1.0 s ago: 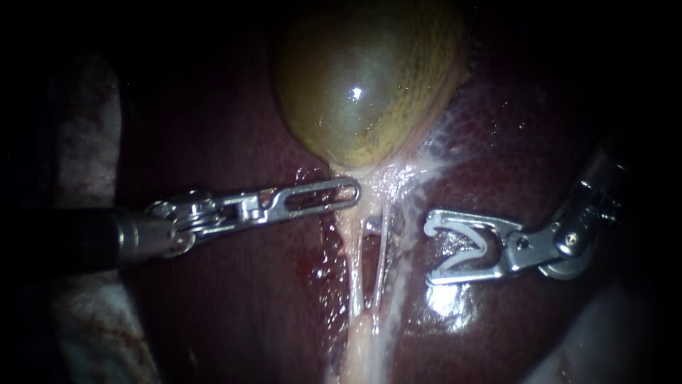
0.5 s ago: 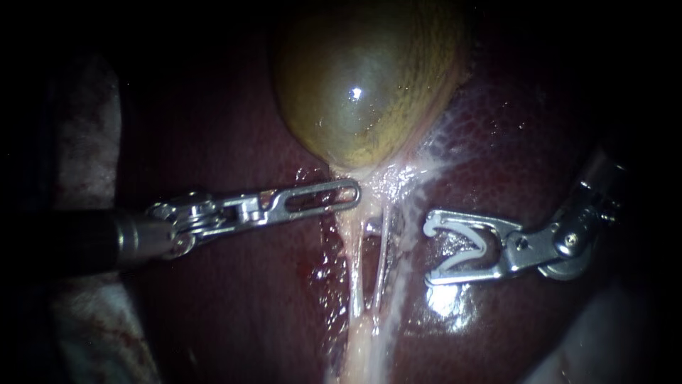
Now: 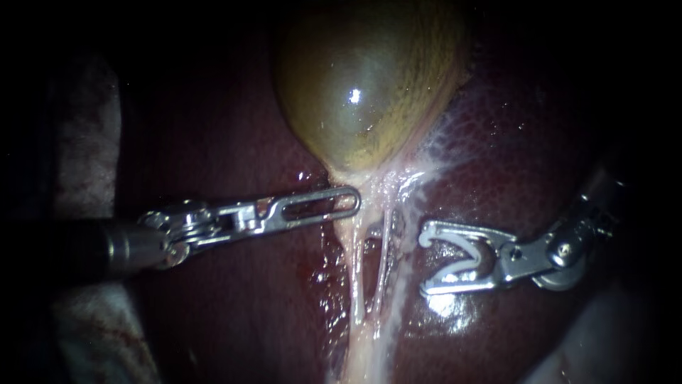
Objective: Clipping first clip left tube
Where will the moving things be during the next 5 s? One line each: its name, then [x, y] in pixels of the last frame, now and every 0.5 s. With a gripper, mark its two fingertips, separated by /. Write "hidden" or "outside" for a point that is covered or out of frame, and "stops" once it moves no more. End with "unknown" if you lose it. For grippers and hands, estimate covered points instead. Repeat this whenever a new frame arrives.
white surgical clip: [451, 255] [442, 266] [425, 273] [410, 278] [394, 284] [383, 291] [374, 298] [365, 306] [359, 313] stops
left gripper: [360, 198]/[358, 203] [360, 204]/[358, 208] [363, 206]/[361, 210] [365, 207]/[363, 211] [367, 208]/[365, 212] stops
right gripper: [423, 226]/[422, 291] [413, 236]/[411, 302] [397, 244]/[396, 306] [385, 251]/[380, 310] [370, 258]/[366, 314] [359, 267]/[356, 319] [349, 277]/[347, 325] [340, 287]/[338, 331] [332, 301]/[330, 326] [329, 307]/[327, 321] [329, 307]/[327, 321]

